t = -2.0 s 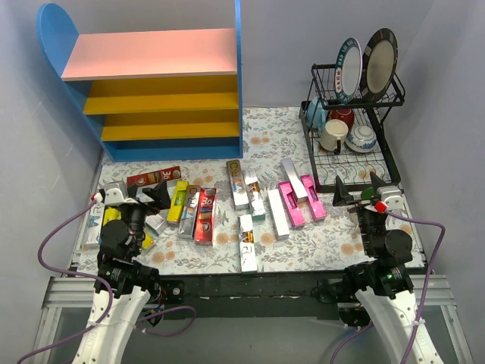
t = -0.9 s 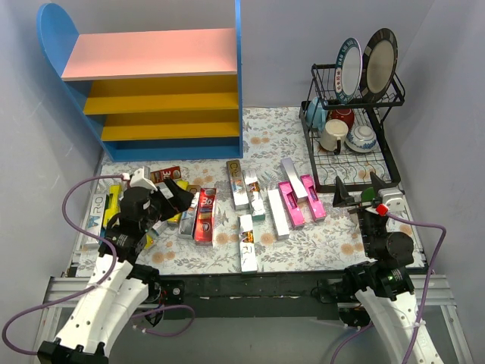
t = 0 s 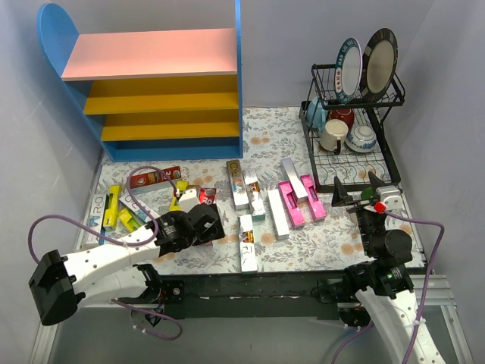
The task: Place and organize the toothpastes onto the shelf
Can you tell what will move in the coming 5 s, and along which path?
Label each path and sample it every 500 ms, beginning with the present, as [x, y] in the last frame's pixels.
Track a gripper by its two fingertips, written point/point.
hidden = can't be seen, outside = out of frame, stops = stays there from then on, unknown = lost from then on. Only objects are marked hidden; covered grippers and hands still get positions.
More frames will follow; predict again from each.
red toothpaste box: [205, 216] [206, 214] [209, 215] [210, 214] [209, 214] [209, 202] [208, 163] [208, 154] [213, 153] [215, 152] [217, 151]
robot's left gripper: [194, 236]/[221, 229] [190, 236]/[216, 228] [189, 236]/[215, 227] [197, 234]/[219, 231] [202, 233]/[222, 231] [206, 228]/[221, 226] [202, 187]/[217, 185] [202, 172]/[215, 171] [203, 167]/[217, 165] [206, 158]/[219, 157] [203, 154]/[221, 150]

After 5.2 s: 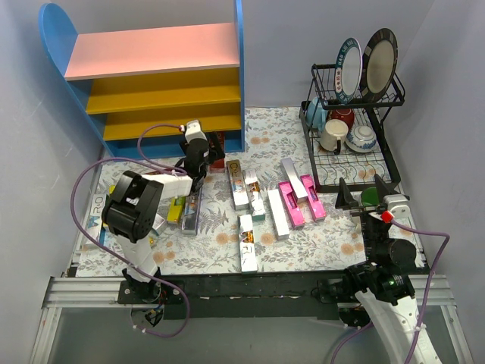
red toothpaste box: [217, 151] [217, 151] [217, 151] [218, 149] [220, 145] [221, 142] [221, 140] [222, 138] [223, 134] stops
robot's left gripper: [200, 149]/[219, 144] [201, 165]/[216, 158] [208, 168]/[219, 162] [215, 170]/[223, 165] [219, 159]/[226, 154] [210, 162]/[220, 154] [208, 150]/[216, 142] [212, 148]/[216, 143] [215, 145]/[218, 141] [214, 139]/[218, 134] [217, 134]/[220, 130]

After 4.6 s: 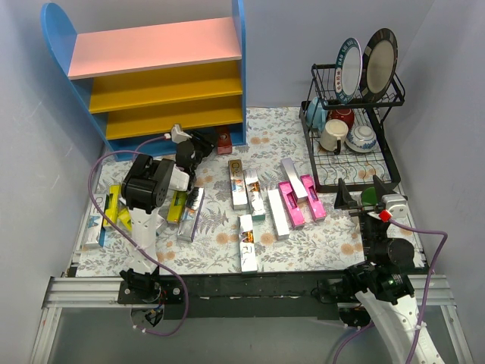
robot's left gripper: [214, 137]/[218, 133] [217, 134]/[220, 130] [227, 143]/[230, 139] [220, 150]/[230, 142] [208, 142]/[231, 134] [170, 136]/[198, 129] [152, 156]/[180, 149] stops
robot's right gripper: [341, 178]/[373, 174] [341, 178]/[373, 174] [340, 178]/[373, 174] [340, 178]/[373, 174] [311, 174]/[339, 163] [255, 148]/[272, 145] [240, 138]/[252, 147] [235, 135]/[243, 146] [234, 136]/[238, 145] [236, 139]/[239, 146] [231, 134]/[236, 146]

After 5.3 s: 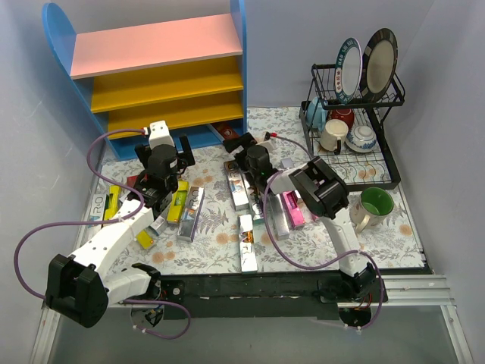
red toothpaste box: [154, 179] [154, 179] [154, 179] [154, 179] [154, 179] [154, 179] [154, 179] [154, 179] [155, 179] [166, 176] [177, 173]
robot's left gripper: [155, 154]/[184, 147] [155, 155]/[184, 148] [155, 155]/[184, 149] [155, 155]/[184, 149] [155, 155]/[184, 149] [155, 155]/[184, 149] [155, 155]/[184, 149] [163, 153]/[192, 152] [143, 158]/[170, 151] [122, 172]/[141, 156] [136, 183]/[153, 165]
robot's right gripper: [226, 141]/[237, 153] [234, 148]/[253, 143] [224, 144]/[241, 134] [226, 144]/[238, 137] [231, 139]/[244, 135] [232, 138]/[245, 135] [232, 138]/[251, 134] [236, 140]/[259, 133] [251, 177]/[271, 164] [253, 191]/[271, 177] [254, 191]/[271, 176]

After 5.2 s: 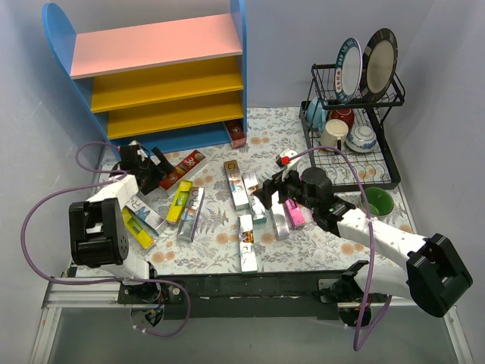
red toothpaste box: [183, 171] [190, 167] [190, 167] [190, 166] [198, 159] [209, 148] [214, 138] [218, 132] stops
robot's left gripper: [158, 185]/[176, 170] [171, 175]/[195, 167] [169, 175]/[193, 175] [177, 180]/[193, 180] [188, 168]/[201, 166] [196, 159]/[211, 157] [201, 149]/[215, 147] [210, 138]/[223, 137] [211, 138]/[228, 137] [208, 135]/[226, 130] [200, 141]/[208, 133]

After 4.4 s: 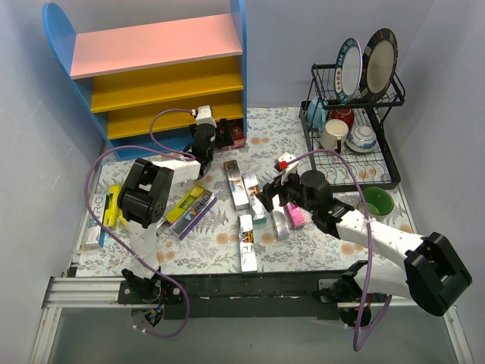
robot's left gripper: [209, 135]/[229, 131] [198, 142]/[206, 133] [206, 142]/[211, 135] [210, 139]/[215, 133] [213, 137]/[218, 132] [213, 138]/[219, 132] [207, 129]/[220, 121] [187, 149]/[210, 142] [173, 211]/[196, 201] [186, 222]/[210, 213] [186, 220]/[213, 213]
robot's right gripper: [256, 194]/[273, 179] [256, 195]/[273, 179] [255, 195]/[273, 179] [256, 196]/[273, 181] [255, 197]/[273, 181] [255, 197]/[273, 181] [256, 196]/[273, 181] [263, 197]/[281, 182] [267, 207]/[285, 192] stops

